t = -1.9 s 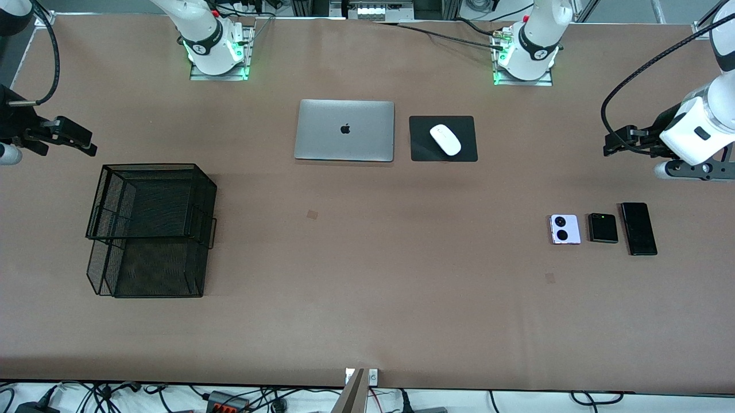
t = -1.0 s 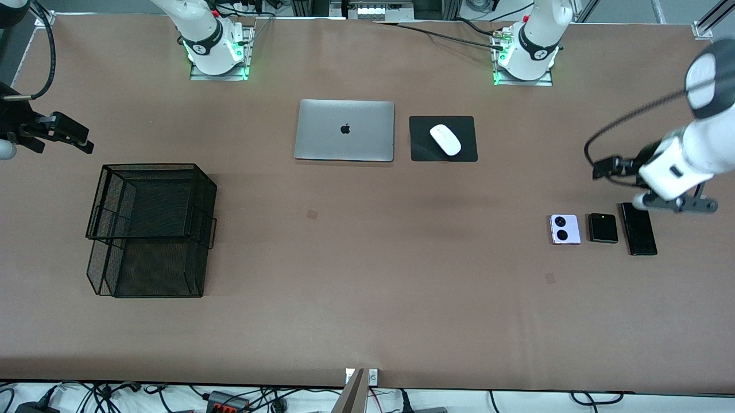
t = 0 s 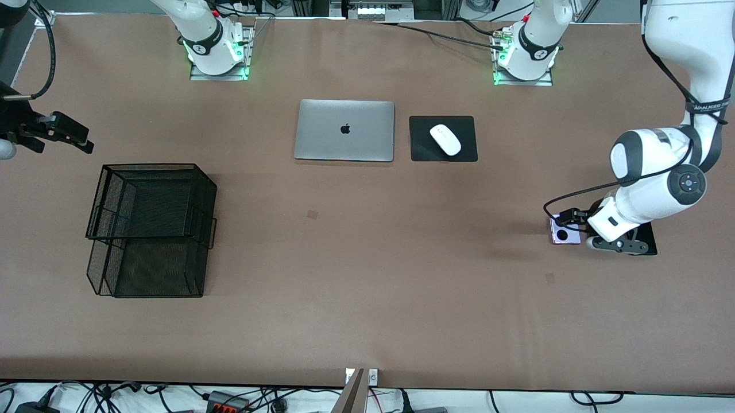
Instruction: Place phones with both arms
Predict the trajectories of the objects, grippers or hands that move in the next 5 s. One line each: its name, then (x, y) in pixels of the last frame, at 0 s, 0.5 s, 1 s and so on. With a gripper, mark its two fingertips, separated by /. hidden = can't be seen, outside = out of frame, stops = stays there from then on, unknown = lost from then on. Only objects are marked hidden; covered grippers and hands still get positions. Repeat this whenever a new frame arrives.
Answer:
lavender folding phone: (565, 228) (565, 228) (565, 228) (565, 228) (557, 227) (503, 222) (412, 220) (365, 227) (332, 237) (328, 232) (328, 227)
robot's left gripper: (562, 223)/(594, 227) (553, 232)/(581, 233) (550, 234)/(578, 235) (553, 235)/(576, 236) (549, 233)/(573, 234) (491, 232)/(513, 226) (398, 231)/(418, 217) (338, 251)/(355, 235) (316, 250)/(336, 240) (315, 238)/(339, 235) (312, 228)/(336, 229)
robot's right gripper: (44, 149)/(89, 150) (46, 153)/(91, 153) (47, 154)/(91, 154) (45, 154)/(90, 154) (44, 154)/(89, 155) (45, 155)/(89, 155) (45, 155)/(90, 156) (45, 156)/(90, 156) (49, 158)/(93, 159) (41, 158)/(84, 160) (25, 142)/(67, 147)

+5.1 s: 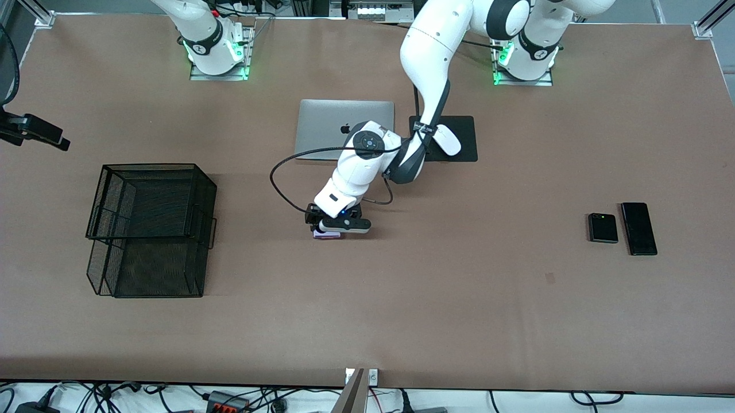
robot's left gripper: (312, 228)/(336, 229) (313, 229)/(338, 230) (312, 233)/(342, 234) (356, 250)/(389, 251) (425, 250)/(459, 252) (489, 237)/(520, 237) (547, 233)/(577, 236) (584, 232)/(614, 239) (589, 232)/(618, 242) (593, 230)/(621, 238) (588, 227)/(616, 232)
robot's right gripper: (24, 142)/(66, 147) (30, 142)/(72, 146) (99, 162)/(141, 158) (116, 175)/(157, 168) (186, 207)/(222, 194) (269, 229)/(299, 214) (308, 231)/(336, 218) (308, 238)/(336, 226) (310, 238)/(338, 227) (315, 240)/(343, 230) (313, 234)/(343, 229)

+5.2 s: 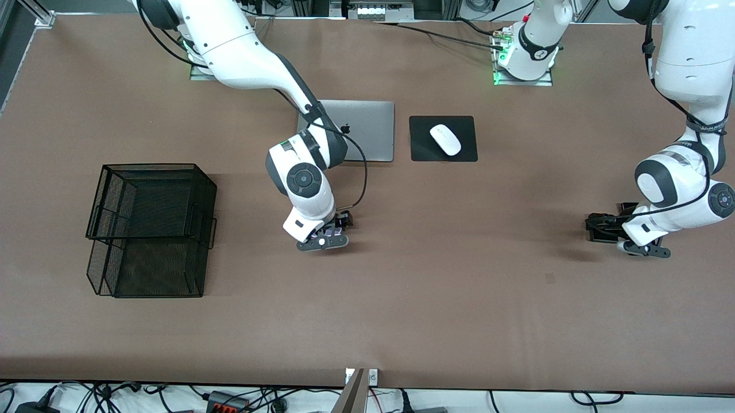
lavender folding phone: (327, 228) (328, 229) (329, 229) (330, 229) (330, 229) (323, 234) (278, 231) (197, 214) (158, 202) stops
small black folding phone: (603, 227) (600, 226) (597, 225) (595, 224) (595, 224) (592, 223) (573, 221) (502, 217) (429, 216) (389, 221) (349, 227)
robot's left gripper: (587, 227)/(615, 232) (589, 228)/(612, 232) (587, 227)/(609, 232) (582, 224)/(603, 228) (582, 223)/(603, 228) (581, 223)/(603, 228) (566, 221)/(588, 224) (487, 224)/(509, 220) (392, 228)/(412, 217) (342, 250)/(362, 239) (321, 238)/(345, 236)
robot's right gripper: (311, 232)/(341, 229) (312, 228)/(342, 235) (313, 222)/(338, 238) (313, 221)/(337, 237) (314, 221)/(338, 237) (317, 227)/(338, 241) (268, 226)/(294, 238) (168, 218)/(198, 223) (128, 192)/(158, 192) (144, 200)/(172, 199) (145, 204)/(173, 204)

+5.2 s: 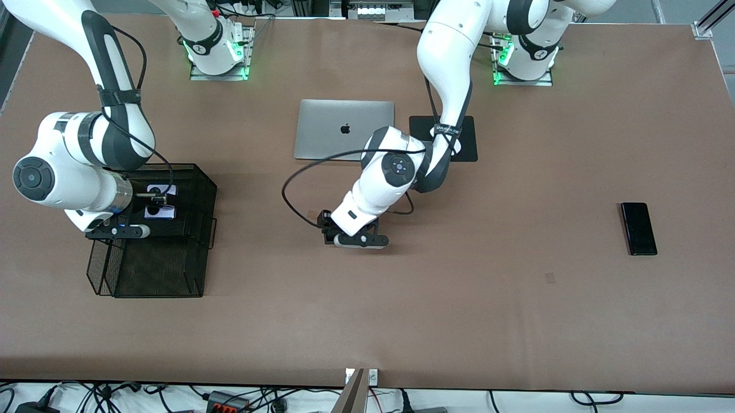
robot's left gripper: (322, 230)/(347, 231) (325, 222)/(349, 225) (330, 226)/(354, 229) (327, 226)/(357, 227) (351, 241)/(385, 240) (465, 247)/(499, 245) (560, 230)/(593, 231) (612, 226)/(646, 234) (628, 224)/(661, 234) (622, 224)/(651, 230) (628, 223)/(658, 226)
robot's right gripper: (148, 204)/(176, 204) (152, 205)/(180, 206) (133, 211)/(168, 211) (124, 214)/(160, 213) (129, 215)/(165, 214) (193, 225)/(229, 218) (260, 240)/(292, 230) (313, 232)/(343, 225) (324, 234)/(354, 228) (327, 235)/(357, 230) (330, 233)/(359, 228)

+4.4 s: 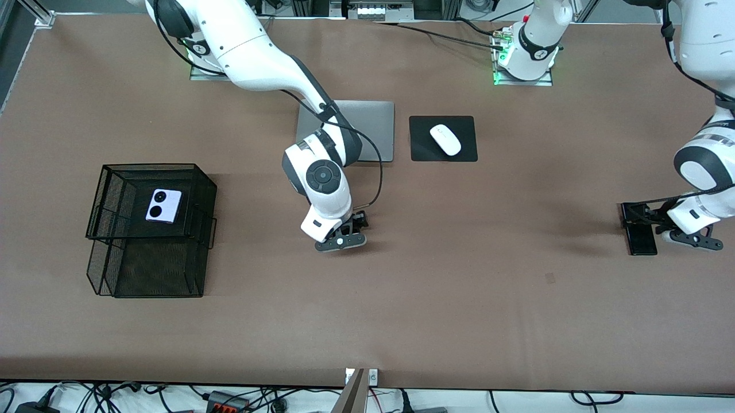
small black folding phone: (345, 228) (345, 228) (328, 233) (301, 242) (202, 255) (164, 256) (164, 259) (169, 261) stops
long black smartphone: (639, 228) (639, 228) (639, 228) (639, 228) (639, 228) (639, 228) (638, 229) (638, 229) (618, 228) (578, 224) (502, 221)
robot's left gripper: (625, 225)/(655, 232) (625, 224)/(654, 227) (632, 222)/(661, 223) (631, 220)/(660, 220) (627, 222)/(656, 221) (623, 224)/(651, 223) (622, 224)/(650, 224) (623, 225)/(646, 225) (608, 225)/(630, 226) (564, 219)/(586, 218) (486, 220)/(509, 212)
robot's right gripper: (327, 235)/(356, 230) (330, 233)/(359, 228) (333, 234)/(357, 229) (296, 243)/(324, 242) (184, 254)/(213, 259) (134, 257)/(164, 260) (144, 266)/(172, 269) (153, 264)/(180, 267) (139, 265)/(173, 269) (100, 255)/(138, 259) (97, 250)/(135, 254)

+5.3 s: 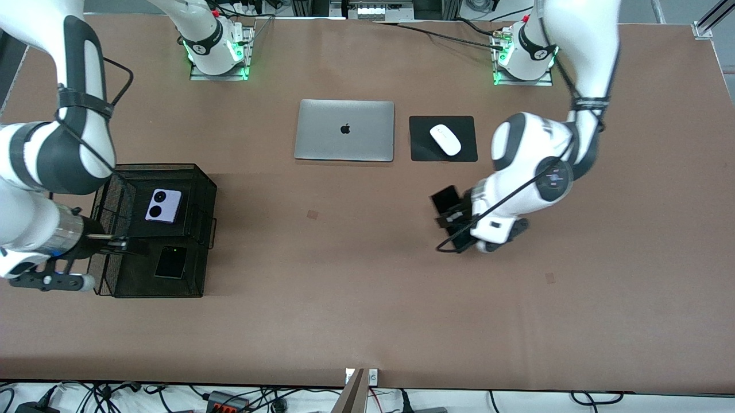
long black smartphone: (455, 218) (403, 234) (361, 240) (336, 238) (337, 234) (339, 236) stops
robot's left gripper: (436, 220)/(458, 207) (387, 237)/(407, 222) (343, 238)/(367, 229) (320, 232)/(346, 230) (320, 225)/(345, 227) (324, 227)/(349, 229) (322, 226)/(352, 228) (329, 240)/(362, 242) (390, 256)/(425, 259) (458, 250)/(493, 250) (511, 236)/(546, 234)
robot's right gripper: (108, 250)/(147, 253) (130, 248)/(168, 249) (132, 247)/(171, 248) (136, 244)/(174, 247) (143, 242)/(181, 247) (146, 242)/(184, 246) (150, 241)/(187, 245) (164, 240)/(202, 242) (199, 236)/(236, 238) (278, 242)/(310, 249) (320, 239)/(349, 249)

